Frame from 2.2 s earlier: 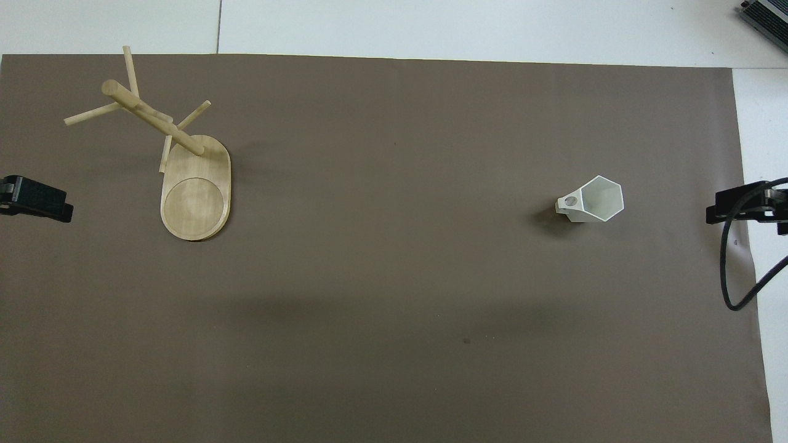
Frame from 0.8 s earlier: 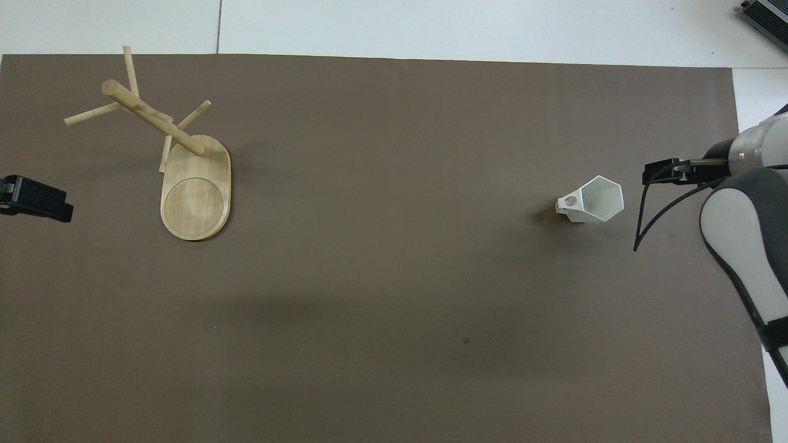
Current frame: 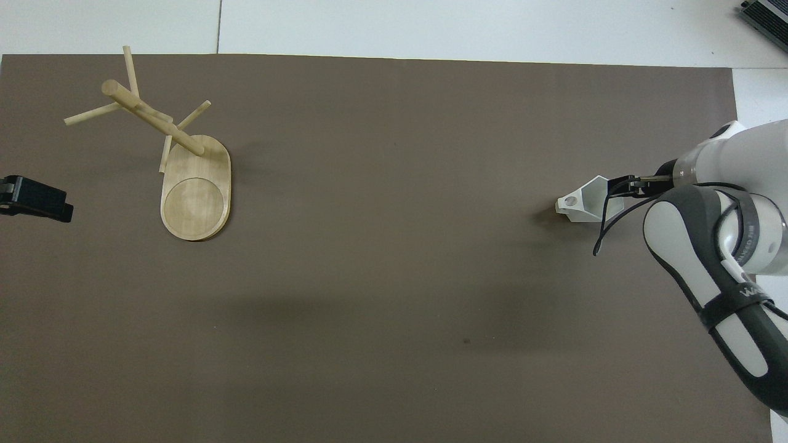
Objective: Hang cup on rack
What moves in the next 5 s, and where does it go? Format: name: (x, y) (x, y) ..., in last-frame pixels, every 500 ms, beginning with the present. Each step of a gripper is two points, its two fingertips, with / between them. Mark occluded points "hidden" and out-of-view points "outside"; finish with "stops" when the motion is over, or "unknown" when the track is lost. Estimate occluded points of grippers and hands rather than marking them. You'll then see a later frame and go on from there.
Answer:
white faceted cup: (592, 201) (592, 201) (592, 201) (592, 201) (594, 199) (596, 196) (601, 190) (599, 183) (516, 172) (410, 167) (385, 167)
robot's left gripper: (65, 214)/outside (65, 214)/outside (65, 214)/outside (65, 214)/outside (65, 214)/outside (65, 214)/outside (61, 214)/outside (57, 215)/outside (64, 226)/outside (59, 230)/outside (112, 222)/(62, 197)
robot's right gripper: (655, 193)/(610, 191) (648, 198)/(603, 196) (644, 197)/(601, 196) (626, 198)/(609, 197) (617, 198)/(616, 198) (619, 194)/(617, 194) (634, 185)/(632, 185) (590, 177)/(588, 176) (514, 178)/(512, 178) (437, 172)/(435, 172) (413, 174)/(411, 174)

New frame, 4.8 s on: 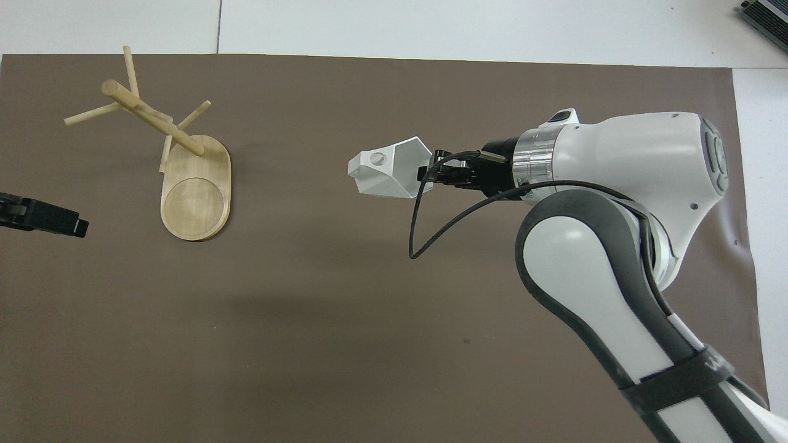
white faceted cup: (392, 169) (378, 165) (364, 149) (327, 180) (319, 197) (308, 209) stops
robot's left gripper: (85, 227)/(25, 215) (151, 221)/(110, 184) (200, 215)/(174, 164) (242, 210)/(226, 157) (271, 207)/(258, 152) (277, 217)/(266, 162) (257, 220)/(248, 165) (267, 235)/(260, 180) (277, 249)/(271, 194) (299, 248)/(290, 194) (303, 242)/(292, 188)
robot's right gripper: (421, 174)/(419, 174) (406, 173)/(405, 172) (393, 159)/(392, 158) (357, 184)/(356, 184) (341, 206)/(339, 206) stops

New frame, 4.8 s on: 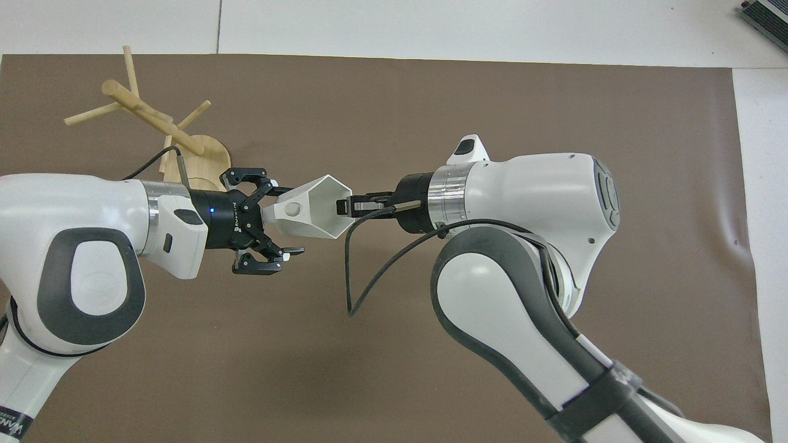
white faceted cup: (310, 208) (310, 208) (313, 206) (316, 206) (294, 197) (258, 186) (229, 163) (217, 151) (214, 148) (212, 148) (206, 135)
robot's left gripper: (303, 242)/(292, 188) (307, 235)/(298, 193) (307, 235)/(298, 193) (308, 234)/(299, 193) (290, 226)/(279, 186) (242, 215)/(226, 179) (229, 193)/(206, 163) (224, 182)/(196, 157) (228, 179)/(199, 163) (228, 178)/(198, 164) (224, 164)/(193, 152)
robot's right gripper: (341, 207)/(340, 208) (343, 207)/(341, 207) (343, 207)/(341, 207) (354, 213)/(323, 214) (375, 206)/(332, 206) (512, 169)/(473, 167) (637, 176)/(590, 180) (697, 188)/(643, 193) (741, 189)/(680, 192) (766, 218)/(699, 216) outside/(730, 228)

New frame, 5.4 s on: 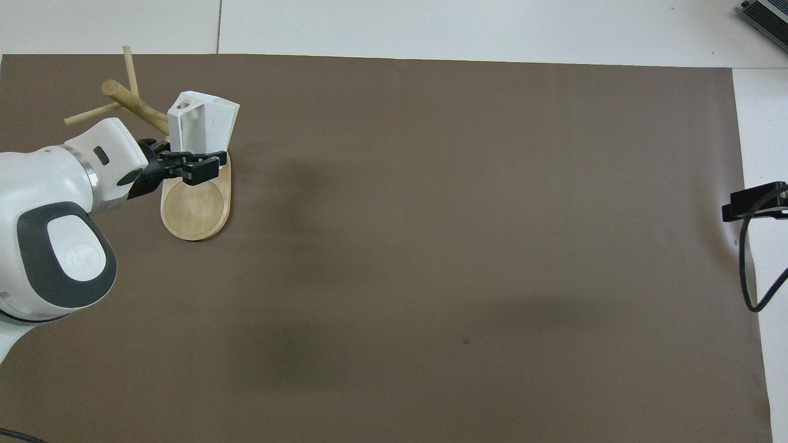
white faceted cup: (202, 126) (198, 121) (197, 125) (193, 128) (186, 129) (180, 129) stops
robot's left gripper: (221, 151)/(188, 142) (220, 148)/(187, 143) (221, 149)/(189, 147) (217, 153)/(185, 151) (204, 151)/(173, 151) (203, 151)/(172, 152) (203, 151)/(167, 154) (200, 152)/(160, 154) (138, 161)/(87, 154) (74, 171)/(8, 164) (61, 180)/outside

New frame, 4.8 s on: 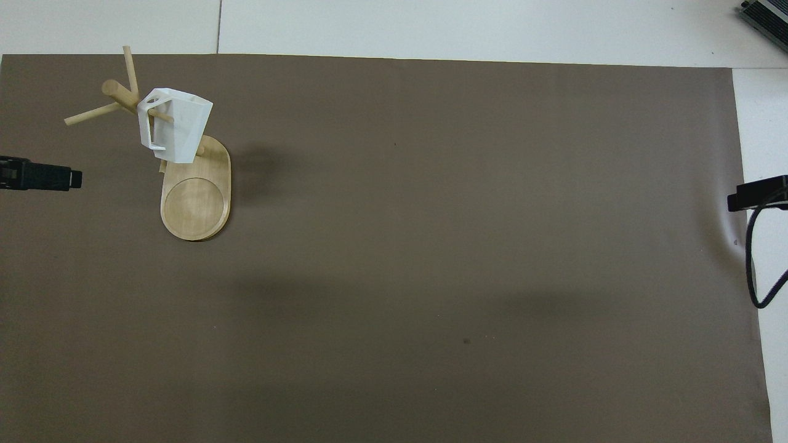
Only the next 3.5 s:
robot's left gripper: (71, 179)/(4, 172) (64, 191)/outside (55, 204)/outside (28, 212)/outside (14, 212)/outside (10, 215)/outside (7, 213)/outside (10, 205)/outside

